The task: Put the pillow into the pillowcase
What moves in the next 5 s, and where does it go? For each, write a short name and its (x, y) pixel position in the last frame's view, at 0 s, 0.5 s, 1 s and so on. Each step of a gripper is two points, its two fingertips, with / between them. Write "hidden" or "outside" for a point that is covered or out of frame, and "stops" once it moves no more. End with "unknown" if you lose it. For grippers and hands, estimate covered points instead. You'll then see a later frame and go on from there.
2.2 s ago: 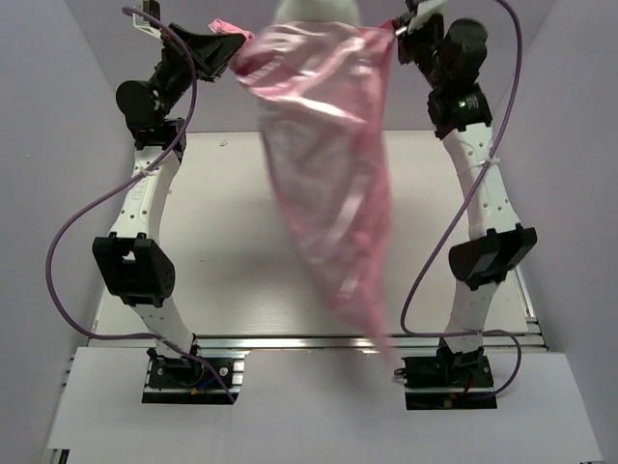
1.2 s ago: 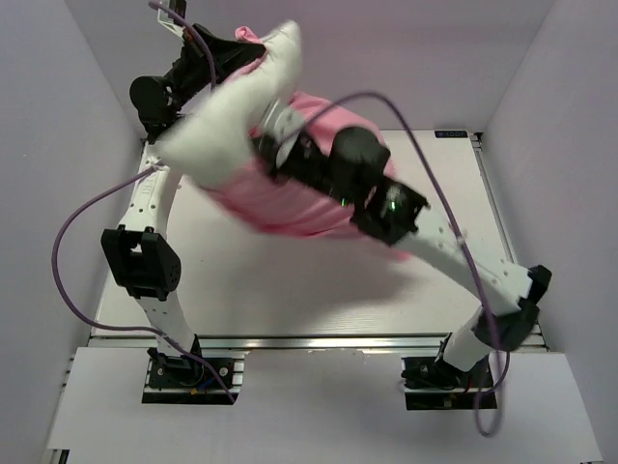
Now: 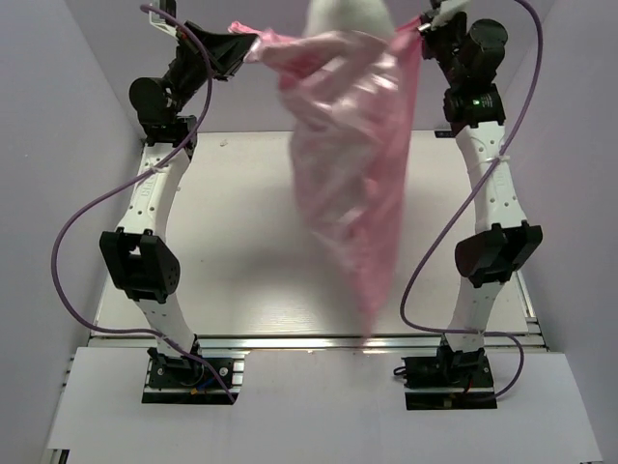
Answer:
white pillow: (348, 126) (337, 134) (320, 173) (323, 209) (317, 214) (314, 217) (322, 207) (339, 189) stops
pink satin pillowcase: (350, 150) (345, 150) (341, 178) (336, 204) (327, 213) (321, 218) (329, 211) (348, 197) stops
robot's left gripper: (259, 35)/(259, 35) (271, 71)/(271, 71) (256, 167)/(256, 167) (242, 237)/(249, 225) (183, 257)/(201, 231) (158, 260)/(164, 249) (180, 260)/(183, 256) (212, 246)/(214, 243) (265, 237)/(272, 230) (268, 246)/(276, 238) (261, 241)/(270, 235)
robot's right gripper: (421, 13)/(421, 13) outside (313, 129)/(314, 128) (275, 150)/(291, 110) (258, 224)/(272, 194) (235, 263)/(243, 232) (253, 230)/(253, 230) (286, 182)/(286, 182) stops

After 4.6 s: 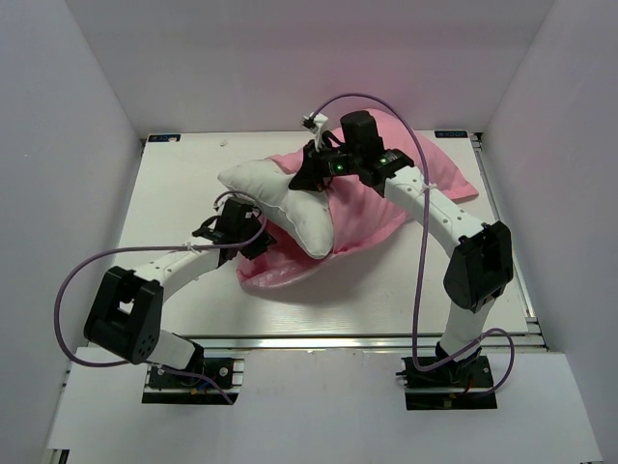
white pillow: (341, 190) (342, 190) (345, 189) (353, 189) (360, 191) (361, 190) (361, 190) (363, 188) (365, 183) stops
pink satin pillowcase: (351, 198) (351, 198) (352, 197) (357, 198) (362, 199) (363, 199) (363, 199) (363, 198) (360, 194) (353, 190) (359, 194)
robot's left gripper: (266, 248)/(275, 241) (260, 241)/(270, 235) (266, 241)/(266, 241) (245, 229)/(245, 229) (251, 241)/(258, 236) (281, 251)/(294, 239) (291, 250)/(293, 249) (272, 230)/(272, 230) (235, 242)/(235, 242) (211, 242)/(211, 242) (215, 233)/(215, 233)
robot's right gripper: (290, 184)/(290, 184) (291, 183)/(291, 183) (293, 181)/(293, 181) (309, 193)/(309, 193) (307, 202)/(307, 202) (306, 198)/(306, 198) (305, 198)/(305, 198) (318, 202)/(318, 202) (326, 195)/(326, 195) (324, 191)/(324, 191) (326, 200)/(328, 195)

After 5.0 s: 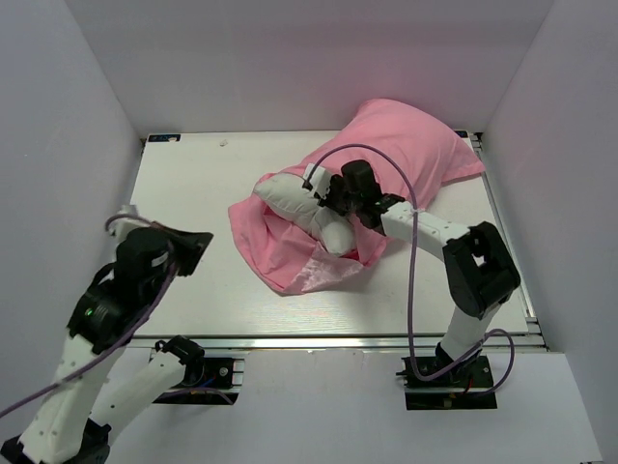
white pillow: (367, 181) (366, 189) (371, 195) (371, 194) (374, 186) (373, 178) (375, 177) (375, 176) (376, 174) (379, 176) (381, 185)
pink satin pillowcase: (359, 194) (364, 201) (363, 204) (363, 204) (365, 200) (373, 190) (374, 190) (374, 190) (374, 188) (375, 188) (375, 197)
robot's left gripper: (210, 233)/(210, 233) (266, 233)/(274, 223) (291, 240)/(296, 234) (292, 236)/(299, 227) (290, 230)/(297, 222) (284, 228)/(291, 219) (296, 235)/(305, 226) (302, 243)/(302, 243) (283, 226)/(283, 226) (280, 213)/(280, 213) (275, 221)/(275, 221)
robot's right gripper: (327, 197)/(328, 194) (318, 205)/(326, 186) (311, 184)/(322, 164) (320, 257)/(324, 227) (313, 232)/(317, 219) (320, 206)/(320, 206) (318, 208)/(318, 207) (320, 206)/(321, 205) (323, 203)/(323, 203) (325, 205)/(325, 204) (330, 236)/(339, 209)

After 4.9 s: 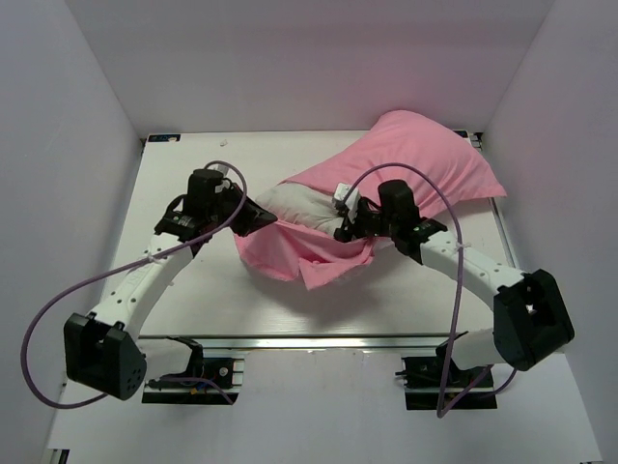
white pillow: (381, 185) (380, 187) (380, 187) (393, 198) (410, 212) stops
pink satin pillowcase: (375, 196) (375, 200) (376, 201) (385, 210) (398, 221) (400, 225) (397, 226) (397, 225) (399, 222) stops
robot's left gripper: (274, 217)/(274, 217) (272, 239)/(272, 239) (270, 241)/(270, 241) (253, 223)/(253, 223) (264, 195)/(264, 195) (250, 231)/(266, 217) (236, 220)/(257, 208) (277, 217)/(287, 216) (286, 212)/(286, 212) (291, 170)/(291, 170) (305, 190)/(320, 176)
robot's right gripper: (329, 241)/(339, 214) (313, 207)/(322, 177) (283, 222)/(288, 196) (326, 215)/(326, 215) (314, 226)/(314, 225) (327, 192)/(326, 171) (349, 246)/(350, 216) (341, 229)/(349, 201) (314, 234)/(320, 211) (315, 221)/(323, 204) (347, 182)/(358, 152)

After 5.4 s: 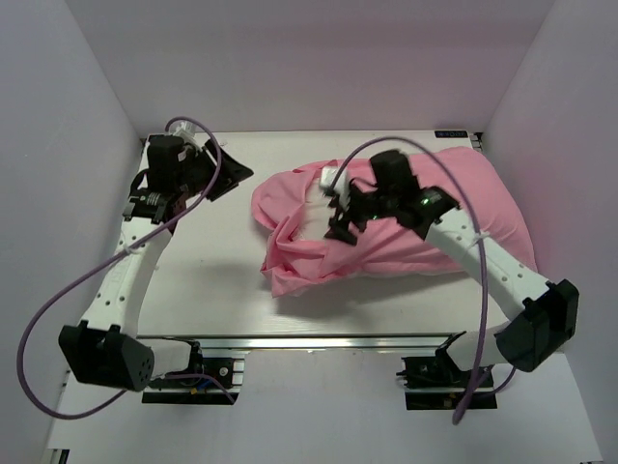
robot's left gripper: (238, 182)/(252, 172) (239, 249)/(256, 236) (260, 270)/(279, 257) (275, 265)/(275, 265) (288, 251)/(288, 251) (261, 252)/(261, 252) (225, 256)/(244, 246) (211, 266)/(233, 253) (217, 263)/(239, 250) stops
robot's right gripper: (324, 236)/(329, 207) (301, 242)/(305, 219) (290, 254)/(293, 235) (302, 252)/(302, 252) (340, 231)/(340, 231) (368, 213)/(381, 198) (325, 212)/(336, 186) (312, 256)/(312, 226) (299, 236)/(304, 214) (311, 233)/(311, 233) (340, 180)/(344, 173)

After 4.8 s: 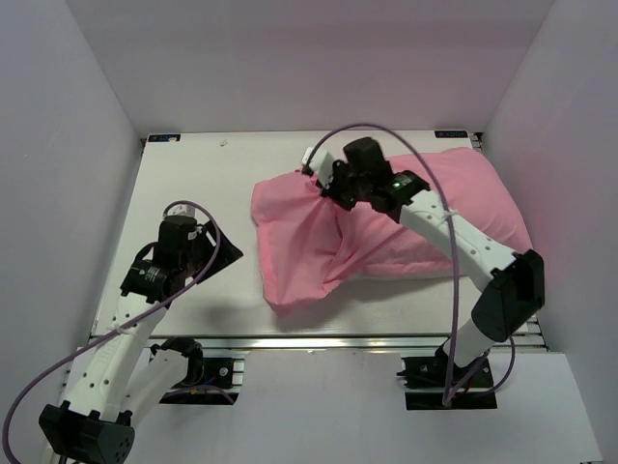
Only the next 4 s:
pink satin pillowcase: (393, 222) (396, 221) (396, 221) (394, 209) (358, 182) (218, 157) (258, 193) (249, 203) (249, 203)
robot's left gripper: (220, 266)/(240, 253) (213, 259)/(237, 246) (204, 254)/(228, 241) (203, 255)/(227, 241) (152, 233)/(175, 216) (127, 234)/(150, 213) (150, 227)/(174, 207) (193, 208)/(223, 194) (204, 192)/(234, 184)
robot's right gripper: (328, 195)/(328, 195) (335, 213)/(340, 177) (347, 298)/(339, 266) (337, 252)/(336, 243) (273, 165)/(273, 165) (293, 72)/(294, 71) (380, 145)/(405, 127) (352, 160)/(376, 143) (360, 171)/(385, 160)

